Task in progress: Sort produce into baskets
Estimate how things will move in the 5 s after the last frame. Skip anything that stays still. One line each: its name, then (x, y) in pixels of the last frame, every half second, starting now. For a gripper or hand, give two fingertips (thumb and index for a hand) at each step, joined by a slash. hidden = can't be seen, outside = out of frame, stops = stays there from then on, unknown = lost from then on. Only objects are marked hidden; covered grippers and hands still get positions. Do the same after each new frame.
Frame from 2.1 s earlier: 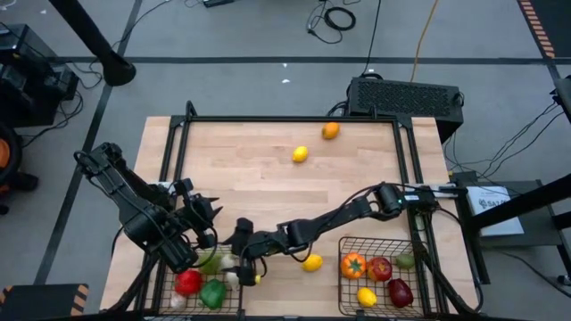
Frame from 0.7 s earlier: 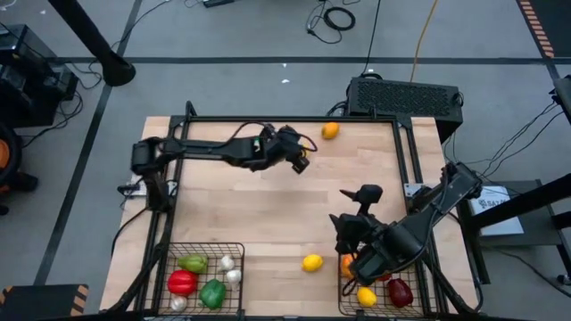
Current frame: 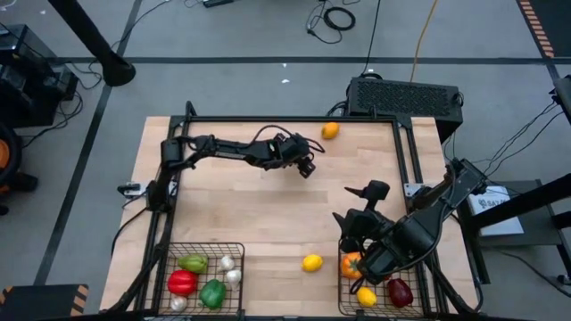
yellow lemon: hidden (303, 155) (306, 158) (309, 161) (320, 226) (327, 260) (349, 278) (354, 276) (351, 288) (349, 295) (349, 295)
robot's left gripper: (298, 148)/(308, 158) (295, 150)/(306, 162) (297, 152)/(305, 162) (305, 159)/(310, 170) (319, 217)/(320, 232) (328, 254)/(327, 271) (354, 273)/(352, 290) (355, 268)/(353, 288) (354, 267)/(351, 289) (290, 207)/(294, 227) (274, 202)/(278, 220)
robot's right gripper: (335, 212)/(346, 188) (335, 211)/(345, 188) (335, 211)/(345, 188) (335, 214)/(346, 190) (350, 226)/(362, 198) (352, 231)/(362, 202) (351, 230)/(363, 201) (351, 230)/(362, 202) (351, 232)/(362, 203) (338, 234)/(350, 209) (314, 271)/(314, 244)

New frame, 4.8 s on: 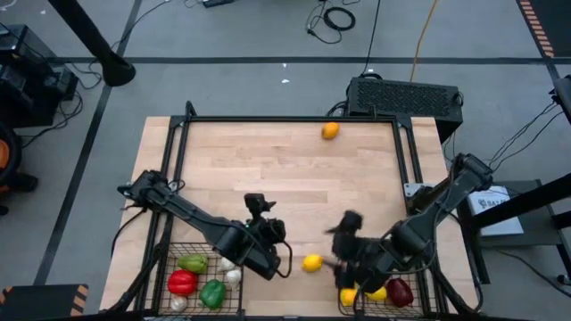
robot's left gripper: (275, 202)/(279, 220) (257, 185)/(265, 202) (252, 181)/(261, 198) (252, 181)/(261, 198) (254, 181)/(263, 198) (254, 181)/(264, 198) (255, 184)/(264, 201) (258, 185)/(268, 202) (263, 184)/(272, 201) (264, 183)/(273, 201) (279, 154)/(289, 169)
robot's right gripper: (321, 257)/(326, 231) (314, 274)/(311, 250) (312, 274)/(309, 250) (317, 272)/(314, 248) (315, 268)/(313, 253) (330, 261)/(328, 245) (365, 270)/(365, 253) (405, 267)/(410, 252) (413, 278)/(417, 263) (414, 284)/(421, 265) (364, 257)/(373, 236)

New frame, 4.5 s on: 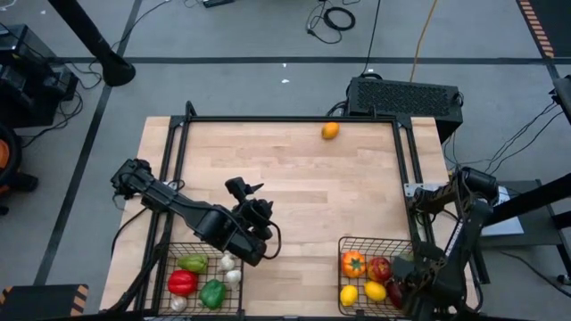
robot's left gripper: (264, 183)/(273, 201) (279, 154)/(289, 169) (305, 133)/(313, 149) (324, 123)/(332, 138) (327, 123)/(337, 135) (323, 121)/(337, 135) (317, 123)/(332, 136) (321, 124)/(337, 136) (324, 131)/(339, 144) (323, 163)/(333, 174) (303, 179)/(311, 189)
robot's right gripper: (414, 284)/(421, 265) (364, 257)/(373, 236) (347, 228)/(355, 208) (348, 227)/(355, 207) (348, 227)/(355, 207) (347, 226)/(354, 206) (347, 224)/(354, 204) (347, 224)/(354, 204) (346, 223)/(353, 203) (348, 167)/(356, 152) (336, 148)/(339, 131)

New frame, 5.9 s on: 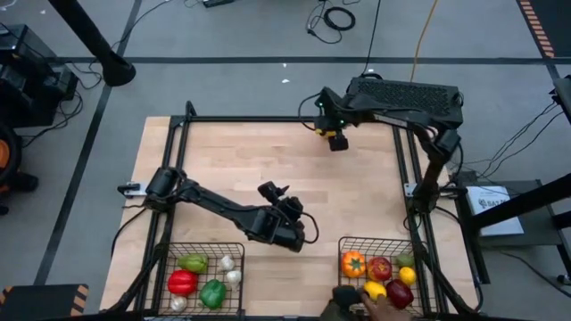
human hand: (363, 294)/(380, 295) (362, 289)/(377, 295) (353, 309)/(368, 300) (356, 306)/(371, 298) (360, 314)/(374, 309) outside outside outside outside outside outside
robot's left gripper: (288, 185)/(297, 197) (286, 187)/(294, 199) (286, 188)/(294, 200) (278, 187)/(287, 198) (263, 180)/(274, 190) (263, 181)/(274, 192) (262, 182)/(273, 192) (256, 179)/(268, 190) stops
robot's right gripper: (330, 137)/(327, 121) (329, 134)/(328, 118) (322, 128)/(329, 113) (324, 128)/(331, 114) (323, 135)/(339, 123) (316, 124)/(334, 114) (323, 136)/(339, 123) (318, 142)/(338, 140) (314, 141)/(334, 142) (315, 137)/(334, 140) (320, 131)/(338, 135)

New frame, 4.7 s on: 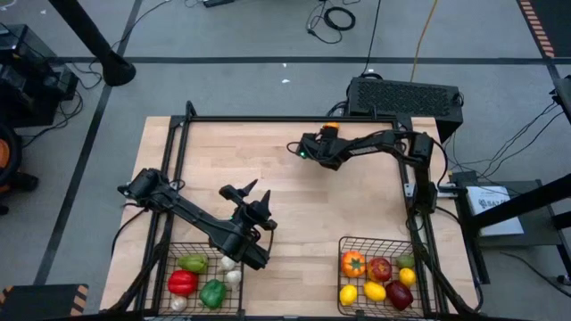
orange fruit: (330, 130) hidden hidden hidden hidden hidden hidden (322, 147) (321, 150) (320, 149) hidden
robot's right gripper: (317, 134)/(336, 137) (321, 130)/(340, 134) (320, 133)/(339, 137) (320, 132)/(339, 136) (321, 132)/(339, 135) (322, 131)/(338, 135) (324, 132)/(337, 135) (318, 143)/(332, 144) (313, 171)/(327, 169) (316, 156)/(334, 156) (307, 148)/(328, 147)

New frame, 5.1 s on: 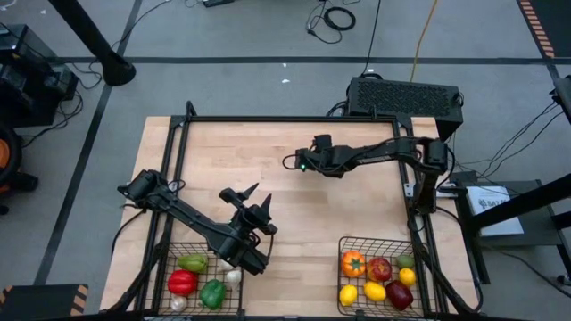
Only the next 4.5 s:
orange fruit: hidden hidden hidden hidden hidden (325, 164) (337, 194) (353, 232) (365, 260) (375, 274)
robot's left gripper: (258, 183)/(270, 194) (258, 183)/(270, 194) (259, 183)/(271, 194) (259, 183)/(271, 194) (259, 183)/(271, 194) (259, 183)/(271, 194) (258, 189)/(268, 201) (261, 204)/(269, 218) (259, 214)/(265, 230) (256, 222)/(263, 238)
robot's right gripper: (308, 149)/(329, 148) (307, 153)/(328, 149) (311, 157)/(330, 151) (313, 157)/(331, 151) (315, 158)/(327, 152) (316, 166)/(328, 156) (343, 201)/(349, 187) (353, 246)/(355, 229) (356, 266)/(357, 249) (378, 286)/(380, 269)

